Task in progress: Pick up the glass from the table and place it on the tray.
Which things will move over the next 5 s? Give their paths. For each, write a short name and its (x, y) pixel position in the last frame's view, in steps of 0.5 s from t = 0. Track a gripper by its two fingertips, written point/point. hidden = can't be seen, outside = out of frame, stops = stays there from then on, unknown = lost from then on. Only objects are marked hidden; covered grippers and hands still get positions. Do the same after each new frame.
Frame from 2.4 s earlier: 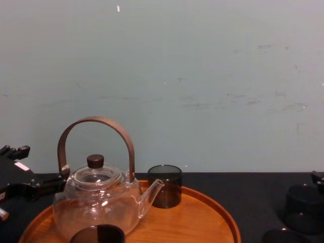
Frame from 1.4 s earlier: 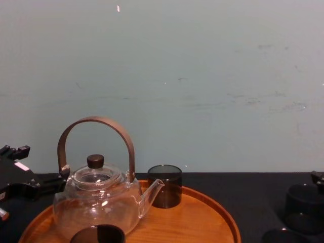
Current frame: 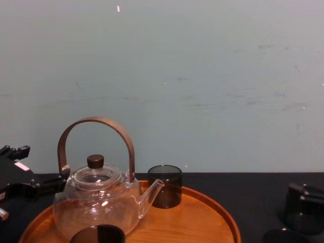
smoky gray glass cup: (286, 239) (286, 239) (286, 239) (286, 239) (286, 239) (286, 239) (284, 238) (281, 237) stops
right gripper: (291, 189)/(323, 172) (290, 217)/(323, 197) (292, 237)/(323, 217) outside (289, 242)/(320, 240) (282, 242)/(313, 239) (270, 242)/(300, 237) (260, 242)/(290, 237) (254, 242)/(283, 237) stops

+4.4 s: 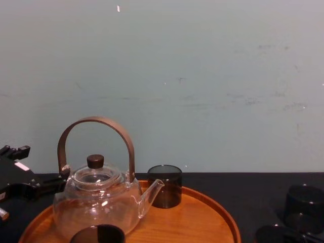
smoky gray glass cup: (278, 237) (278, 237) (275, 237) (264, 234) (237, 228) (196, 226) (183, 230) (187, 231) (190, 231) (187, 232) (183, 233)
right gripper: (256, 242)/(283, 238) (256, 242)/(283, 238) (251, 242)/(279, 238) (239, 242)/(267, 230) (210, 239)/(239, 215) (169, 237)/(199, 209) (157, 242)/(187, 215) (162, 242)/(191, 218) (165, 242)/(193, 219) (162, 242)/(190, 221) (159, 242)/(187, 223)

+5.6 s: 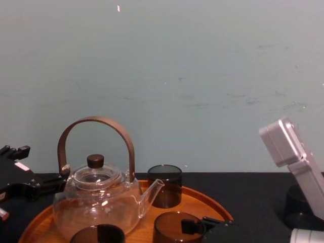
smoky gray glass cup: (179, 233) (178, 235) (178, 236) (176, 237) (172, 238) stops
right gripper: (154, 242)/(182, 226) (154, 242)/(183, 226) (153, 242)/(185, 225) (154, 242)/(186, 229) (158, 242)/(190, 236) (182, 242)/(211, 230) (222, 242)/(249, 222) (283, 226)/(315, 207) (322, 215)/(323, 195) (318, 211)/(323, 192) (313, 208)/(323, 188)

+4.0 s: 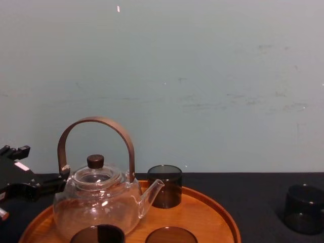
right gripper: (322, 215)/(323, 195) (318, 211)/(323, 192) (313, 208)/(323, 188) (309, 204)/(323, 185) (302, 204)/(323, 186) (293, 202)/(320, 190) (287, 202)/(315, 193) (287, 203)/(314, 194) stops

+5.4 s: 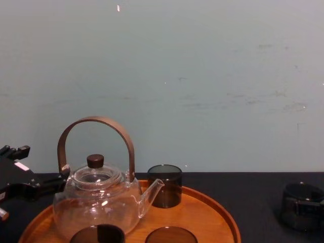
smoky gray glass cup: (302, 207) (275, 199) (248, 191) (221, 183) (199, 190) (192, 197) (191, 202) (190, 211) stops
right gripper: (286, 204)/(312, 195) (261, 198)/(284, 186) (237, 193)/(256, 177) (212, 188)/(228, 168) (192, 196)/(206, 174) (184, 203)/(198, 181) (184, 204)/(199, 182) (185, 205)/(203, 182) (201, 208)/(219, 185) (241, 200)/(265, 178) (280, 191)/(312, 171)

